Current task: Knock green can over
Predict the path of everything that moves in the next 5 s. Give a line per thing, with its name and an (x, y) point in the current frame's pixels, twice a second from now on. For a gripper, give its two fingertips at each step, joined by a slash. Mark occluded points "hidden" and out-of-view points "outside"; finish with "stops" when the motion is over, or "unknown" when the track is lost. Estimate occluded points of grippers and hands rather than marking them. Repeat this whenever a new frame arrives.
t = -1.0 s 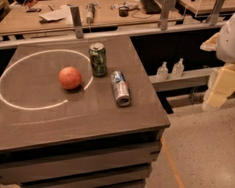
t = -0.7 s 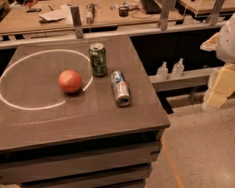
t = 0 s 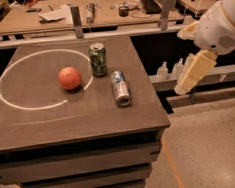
green can: (98, 60) (98, 60) (98, 60) (98, 60) (98, 60) (98, 60) (98, 60) (100, 57) (103, 54) (105, 49) (110, 47)
robot gripper: (178, 91)/(178, 35) (140, 69)/(149, 20) (117, 57)/(130, 15) (103, 56)/(119, 23) (93, 58)/(111, 30) (87, 61)/(106, 36) (87, 62)/(104, 40) (91, 56)/(99, 45) (94, 53)/(101, 41) (94, 50)/(101, 39) (98, 51)/(105, 39)

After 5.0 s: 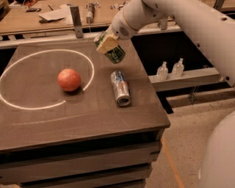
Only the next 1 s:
green can: (110, 47) (108, 50) (102, 53)
robot gripper: (98, 51)/(105, 39) (97, 55)/(103, 43) (92, 58)/(98, 46)

